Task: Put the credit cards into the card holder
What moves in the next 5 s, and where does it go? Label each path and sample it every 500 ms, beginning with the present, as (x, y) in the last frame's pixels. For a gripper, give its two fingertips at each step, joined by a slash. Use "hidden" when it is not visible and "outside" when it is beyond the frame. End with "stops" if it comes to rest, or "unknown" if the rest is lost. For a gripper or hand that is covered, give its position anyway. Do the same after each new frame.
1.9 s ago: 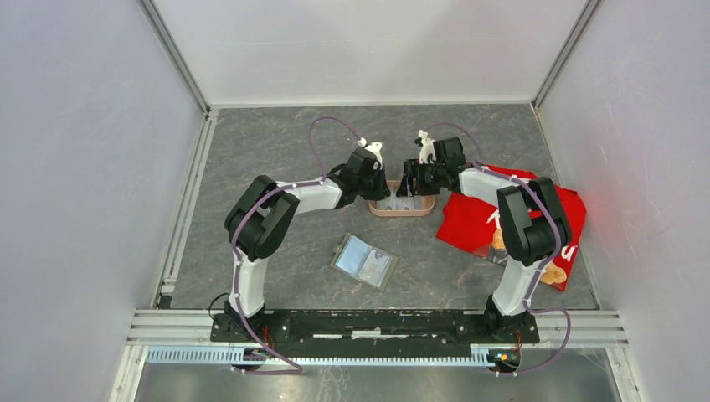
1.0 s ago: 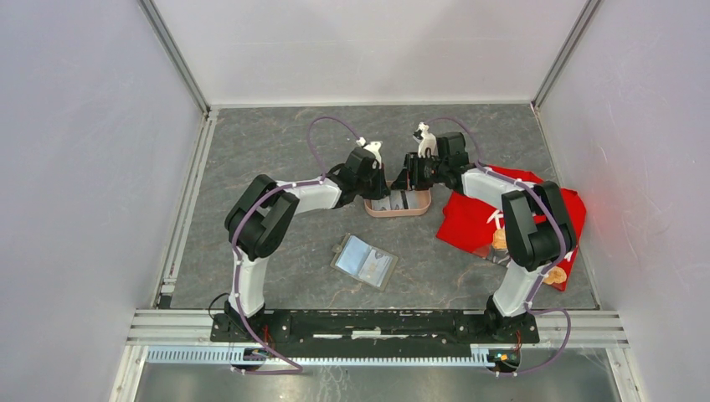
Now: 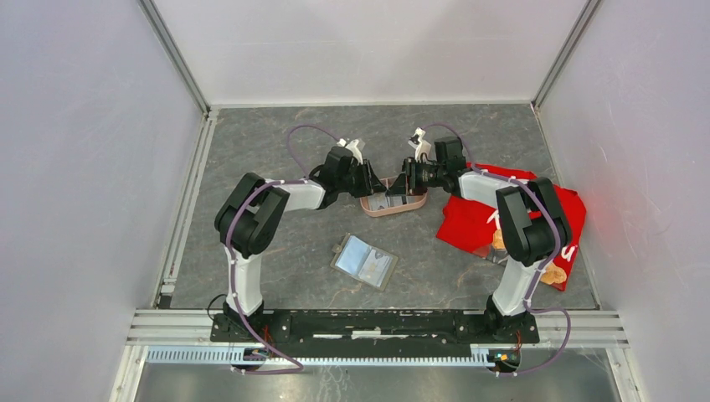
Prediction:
robot's right gripper: (387, 193)/(391, 193) (388, 195)/(392, 195) (387, 197)/(391, 197) (386, 198)/(390, 199) (386, 199)/(390, 199) (390, 197)/(393, 197) (390, 198)/(394, 198) (394, 186)/(398, 182) (390, 170)/(394, 158) (388, 180)/(400, 171) (387, 173)/(401, 171)

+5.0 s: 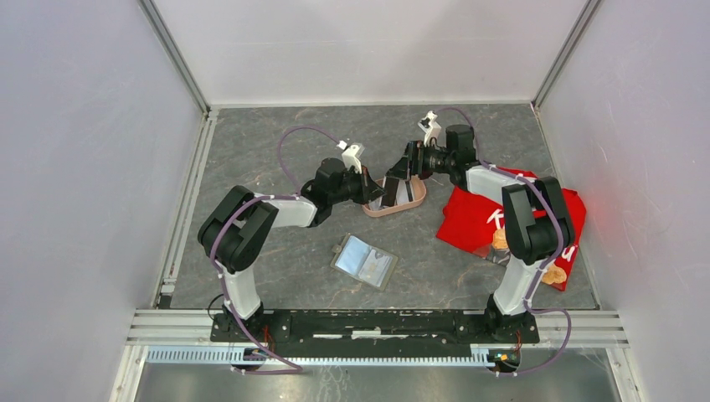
robot's right gripper: (387, 173)/(401, 171) (385, 179)/(399, 177) (384, 179)/(396, 177) (385, 181)/(395, 180) (385, 182)/(394, 181) (385, 179)/(396, 178) (383, 174)/(392, 173) (385, 167)/(393, 158) (389, 179)/(383, 166) (388, 183)/(382, 174) (387, 179)/(387, 179)

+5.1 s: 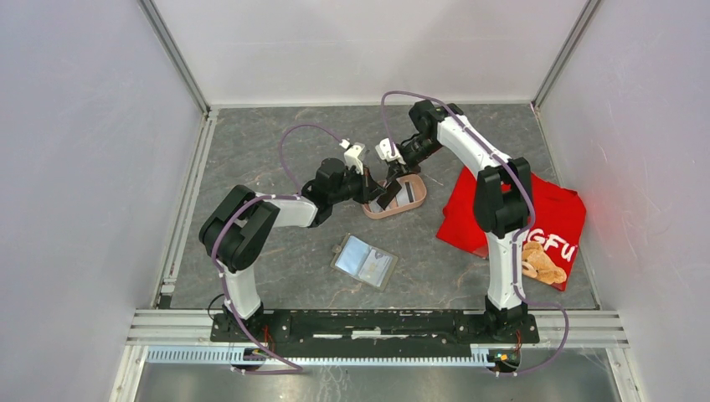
silver card with black stripe: (384, 187) (383, 183) (386, 186) (401, 221) (396, 261) (394, 270) (393, 254) (396, 252) (376, 207) (381, 184) (384, 184)
robot's left gripper: (386, 190)/(386, 190) (382, 187)/(390, 189) (360, 163)/(376, 171) (348, 187)/(360, 202) (371, 241)/(378, 265) (379, 249)/(385, 274) (391, 247)/(399, 267) (396, 257)/(396, 257) (375, 209)/(375, 209) (384, 186)/(384, 186) (384, 184)/(384, 184)
robot's right gripper: (387, 179)/(387, 179) (387, 179)/(387, 179) (393, 168)/(393, 168) (404, 232)/(404, 232) (407, 264)/(407, 264) (407, 265)/(407, 265) (400, 249)/(400, 249) (398, 243)/(398, 243) (405, 194)/(404, 176) (393, 174)/(400, 165) (389, 172)/(403, 173)

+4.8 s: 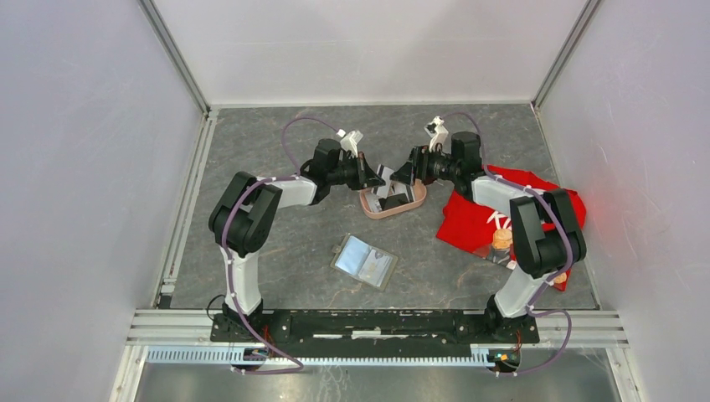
silver card with black stripe: (384, 181) (384, 188) (384, 192) (384, 192) (383, 194) (383, 199) (383, 200) (386, 197) (383, 196) (384, 191) (384, 188)
robot's right gripper: (392, 176)/(406, 173) (382, 180)/(397, 184) (380, 179)/(393, 183) (380, 178)/(390, 182) (380, 178)/(389, 182) (379, 179)/(388, 183) (379, 178)/(389, 183) (385, 178)/(389, 180) (386, 172)/(395, 170) (393, 186)/(395, 168) (384, 192)/(383, 180)

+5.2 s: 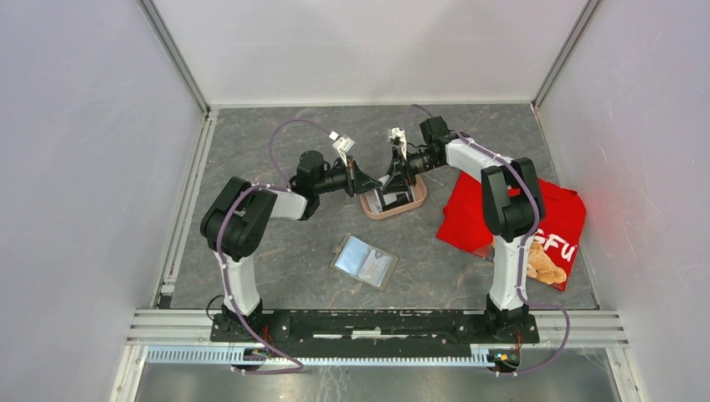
silver card with black stripe: (384, 188) (386, 189) (388, 189) (390, 190) (392, 192) (393, 195) stops
robot's left gripper: (383, 184)/(383, 184) (385, 183)/(388, 186) (388, 185)/(390, 187) (389, 183)/(391, 185) (390, 183)/(391, 185) (394, 185)/(398, 188) stops

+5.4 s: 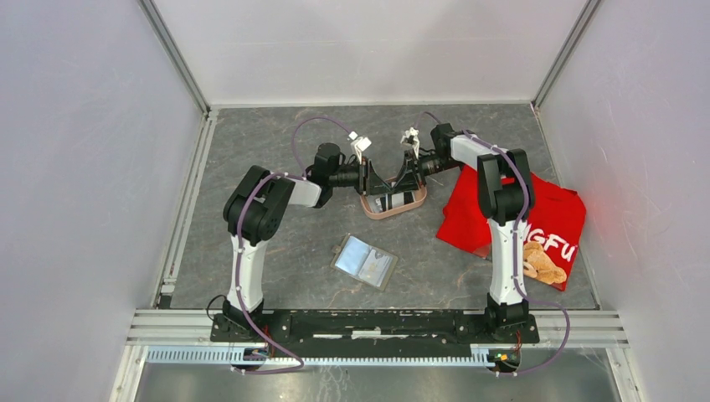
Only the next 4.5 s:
robot's left gripper: (391, 188)/(394, 190) (390, 187)/(392, 189) (384, 177)/(389, 179) (378, 180)/(384, 182) (379, 200)/(387, 202) (377, 198)/(388, 199) (380, 194)/(392, 196) (385, 198)/(397, 199) (374, 201)/(389, 205) (372, 196)/(396, 201)
robot's right gripper: (393, 191)/(392, 189) (395, 190)/(395, 188) (402, 183)/(402, 179) (405, 176)/(406, 169) (397, 195)/(397, 194) (405, 190)/(406, 189) stops

